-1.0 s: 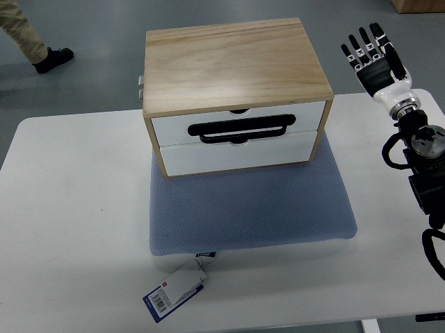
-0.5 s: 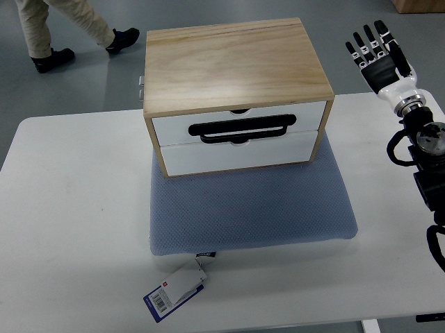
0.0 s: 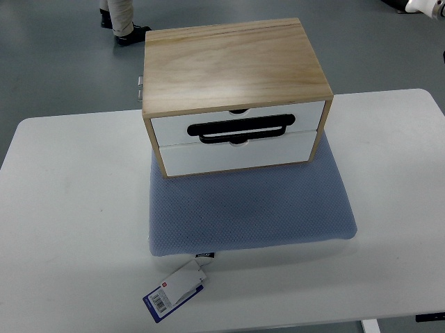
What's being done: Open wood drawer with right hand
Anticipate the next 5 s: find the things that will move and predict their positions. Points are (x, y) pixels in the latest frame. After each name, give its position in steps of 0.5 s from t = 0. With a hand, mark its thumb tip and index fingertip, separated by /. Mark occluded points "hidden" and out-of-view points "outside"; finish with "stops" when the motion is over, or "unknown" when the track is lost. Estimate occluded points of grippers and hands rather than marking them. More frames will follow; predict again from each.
white-fronted wooden drawer with black handle: (239, 123) (239, 123) (239, 123) (239, 123) (239, 123) (239, 123) (240, 128) (242, 139) (244, 147) (243, 150) (247, 154)
black and white five-fingered robot hand: outside outside outside (223, 163)/(191, 124) (235, 167)/(206, 129) (247, 170)/(220, 134) (257, 182)/(230, 146) (260, 200)/(225, 167) (259, 216)/(219, 184) (257, 224)/(214, 192) (261, 220)/(217, 186)

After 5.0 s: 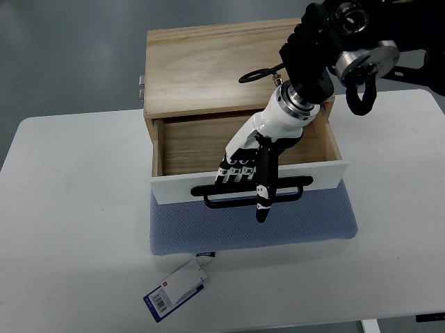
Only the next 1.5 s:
black and white five-fingered robot hand: (261, 220)/(217, 186) (250, 141)/(205, 103) outside outside

